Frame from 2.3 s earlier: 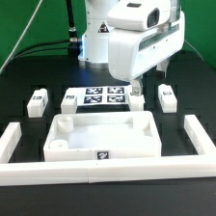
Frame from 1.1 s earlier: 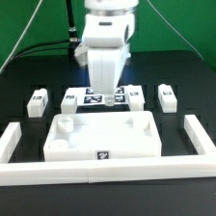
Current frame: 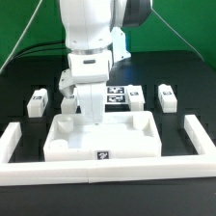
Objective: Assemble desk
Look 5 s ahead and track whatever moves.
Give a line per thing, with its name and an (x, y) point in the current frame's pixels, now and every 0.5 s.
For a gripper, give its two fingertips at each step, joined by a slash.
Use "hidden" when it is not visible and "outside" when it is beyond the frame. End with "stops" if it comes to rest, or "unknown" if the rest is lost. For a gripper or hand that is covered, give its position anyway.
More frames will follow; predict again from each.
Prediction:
white square tabletop: (103, 137) (104, 140) (101, 141) (124, 142) (141, 143) stops
gripper: (96, 125)/(96, 115) (96, 121)/(96, 120) (95, 121)/(95, 120) (118, 124)/(118, 122) (130, 124)/(129, 122) (131, 131)/(128, 115) (131, 132)/(128, 115) (138, 120)/(138, 103) (146, 116)/(154, 100) (148, 106)/(170, 95) (152, 105)/(180, 98)

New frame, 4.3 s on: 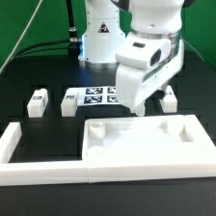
white table leg: (168, 98) (168, 98) (168, 98) (168, 98) (168, 98) (168, 98) (170, 98) (170, 97) (169, 88) (169, 76) (170, 68)
gripper: (144, 114)/(158, 100) (152, 105)/(180, 98) (157, 98)/(186, 95) (156, 99)/(185, 94) (159, 100)/(188, 97) (160, 101)/(187, 100) (166, 102)/(181, 101) (168, 102)/(180, 101) (162, 74)/(176, 72) (165, 75)/(180, 74) (162, 60)/(178, 57)

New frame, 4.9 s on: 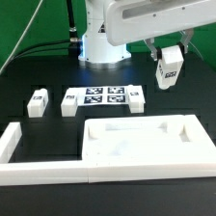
white table leg: (169, 67) (174, 75) (178, 83) (183, 94) (188, 106) (191, 114) (190, 117) (189, 117) stops
gripper: (162, 59)/(178, 55) (158, 65)/(174, 61) (169, 61)/(186, 58) (176, 76)/(193, 73) (178, 87)/(195, 84) (182, 97)/(199, 94) (182, 98)/(199, 95) (173, 100)/(208, 94) (171, 100)/(209, 94) (171, 107)/(210, 99) (168, 110)/(207, 101)

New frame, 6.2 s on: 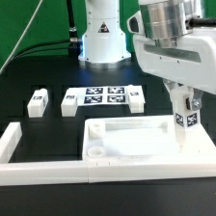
white table leg: (187, 117) (188, 117) (189, 117) (190, 117) (192, 118) (193, 118) stops
gripper: (181, 104)/(193, 108) (180, 102)/(201, 109) (172, 104)/(213, 103) (177, 107)/(213, 102) (183, 105)/(202, 105) (182, 103)/(193, 108) (179, 103)/(200, 108) (176, 106)/outside (180, 106)/outside (187, 104)/(206, 105) (195, 102)/(206, 107)

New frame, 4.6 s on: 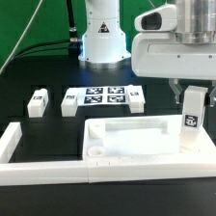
gripper: (187, 103)/(206, 105) (196, 102)/(206, 108) (181, 105)/outside (175, 110)/outside (180, 110)/(214, 107) (185, 108)/(202, 110) (188, 107)/(195, 113) (188, 105)/(206, 113) (180, 107)/outside (176, 109)/outside (184, 108)/(201, 111)

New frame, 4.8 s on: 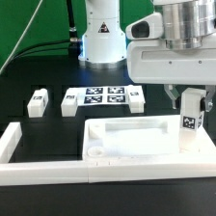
white square tabletop: (141, 143) (141, 143) (141, 143) (141, 143) (141, 143) (141, 143) (141, 143) (140, 142) (138, 139) (136, 137) (136, 140)
white table leg: (191, 120) (192, 121) (192, 121) (191, 121) (191, 121) (191, 121) (192, 121) (191, 121) (189, 122) (186, 122) (183, 121)
gripper: (184, 109)/(203, 110) (187, 106)/(196, 111) (190, 106)/(197, 113) (180, 106)/(214, 112) (172, 110)/(214, 108) (183, 109)/(202, 110) (185, 107)/(197, 111) (192, 106)/(196, 112) (191, 106)/(191, 113) (191, 107)/(189, 114) (191, 84)/(191, 97)

